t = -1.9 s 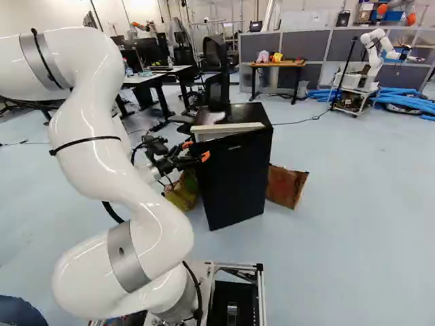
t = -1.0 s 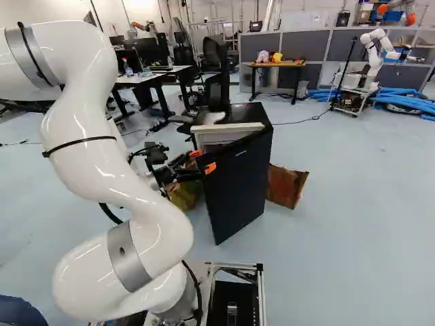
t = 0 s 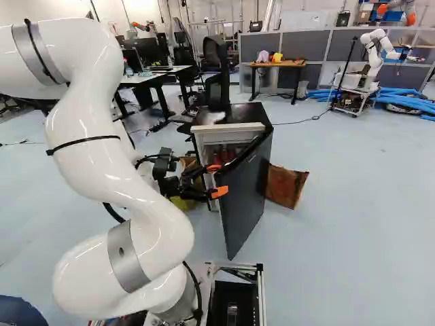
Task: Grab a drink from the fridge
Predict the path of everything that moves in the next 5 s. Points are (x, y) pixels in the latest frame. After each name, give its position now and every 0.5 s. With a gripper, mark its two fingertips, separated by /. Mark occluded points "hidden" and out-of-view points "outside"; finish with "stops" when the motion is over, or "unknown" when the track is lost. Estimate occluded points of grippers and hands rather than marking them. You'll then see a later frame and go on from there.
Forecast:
black mini fridge door: (244, 191) (251, 194) (257, 196) (263, 197) (275, 198) (285, 198) (294, 197) (297, 195) stops
black gripper with orange fingertips: (221, 167)/(228, 190) (233, 177)/(230, 205) (247, 181)/(236, 212) (263, 180)/(246, 210) (278, 180)/(257, 208) (293, 178)/(270, 204) (309, 176)/(284, 200) (315, 173)/(292, 198) (312, 164)/(299, 193) (300, 156)/(299, 186) (285, 150)/(295, 176)

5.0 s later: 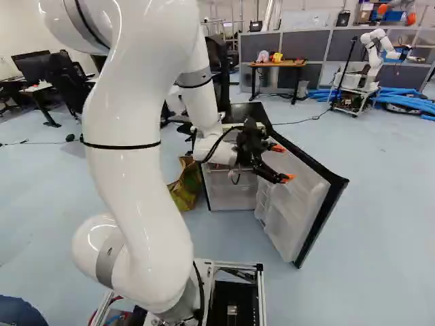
black gripper with orange fingertips: (285, 150)/(295, 177) (267, 146)/(284, 168) (251, 144)/(275, 160) (237, 143)/(264, 154) (221, 145)/(250, 151) (210, 149)/(238, 153) (206, 152)/(234, 155) (206, 155)/(234, 157) (207, 158)/(234, 160) (208, 161)/(235, 162) (210, 164)/(237, 165)

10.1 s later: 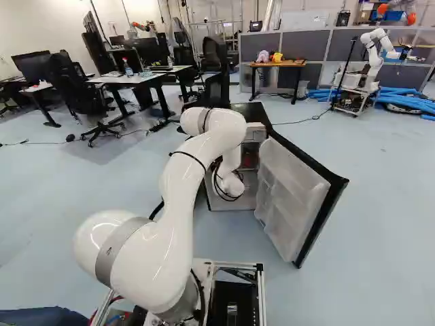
black gripper with orange fingertips: (207, 164)/(230, 163) (207, 164)/(230, 163) (207, 164)/(230, 163) (207, 163)/(230, 162) (206, 162)/(228, 162) (206, 162)/(228, 161) (210, 162)/(223, 161) (212, 162)/(221, 161) (212, 162)/(221, 161) (213, 159)/(222, 158) (214, 157)/(223, 156)

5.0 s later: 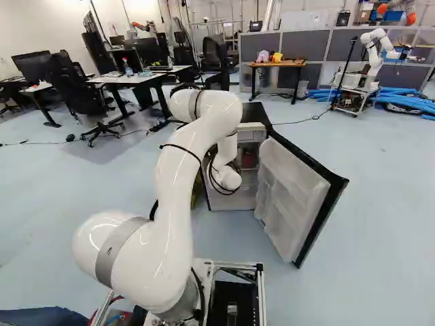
red soda can: hidden hidden hidden hidden (223, 156) (223, 153) (223, 149) (223, 143) (223, 137) (223, 130) (223, 124)
black gripper with orange fingertips: (214, 157)/(223, 156) (215, 156)/(224, 155) (217, 156)/(226, 155) (218, 156)/(227, 156) (218, 155)/(228, 155) (218, 152)/(228, 152) (218, 148)/(228, 148) (218, 143)/(228, 143) (218, 137)/(228, 137) (217, 130)/(228, 130) (217, 124)/(228, 124)

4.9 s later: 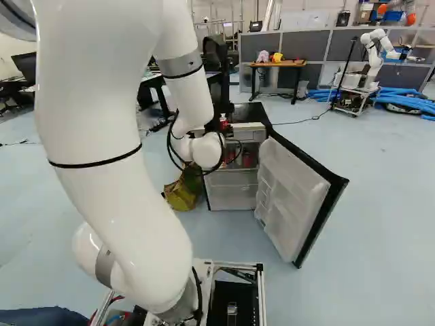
red soda can: (223, 125) (223, 120) (224, 115) (226, 112) (228, 112) (231, 112) (232, 112) (232, 112) (232, 112) (232, 112) hidden
black gripper with orange fingertips: (217, 125)/(228, 125) (217, 120)/(228, 120) (218, 115)/(229, 115) (221, 112)/(231, 112) (223, 112)/(234, 112) (226, 111)/(237, 111) (222, 111)/(241, 111) (218, 112)/(244, 112) (215, 114)/(246, 114) (220, 117)/(252, 118) (229, 121)/(262, 123)

